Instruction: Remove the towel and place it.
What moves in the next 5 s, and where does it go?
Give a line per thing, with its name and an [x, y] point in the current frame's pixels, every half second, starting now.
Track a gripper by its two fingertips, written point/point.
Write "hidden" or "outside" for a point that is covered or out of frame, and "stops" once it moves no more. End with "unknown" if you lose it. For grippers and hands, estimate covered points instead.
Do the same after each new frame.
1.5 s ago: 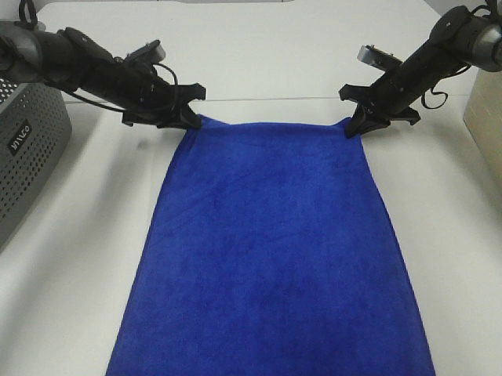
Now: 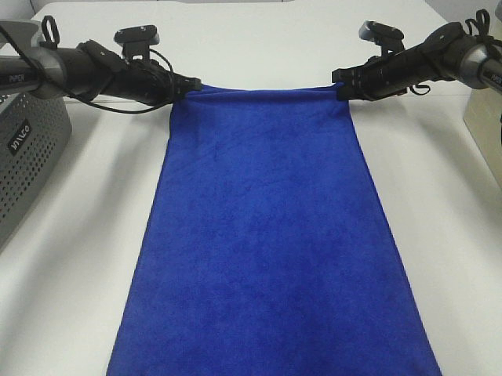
left gripper: [199, 89]/[201, 83] [204, 91]/[204, 86] [201, 85]/[191, 82] [199, 63]/[196, 56] [197, 41]/[200, 31] outside outside outside outside outside outside
right gripper: [338, 98]/[336, 92] [337, 102]/[336, 96] [327, 99]/[333, 92] [355, 66]/[345, 61] [382, 33]/[357, 30] outside outside outside outside outside outside

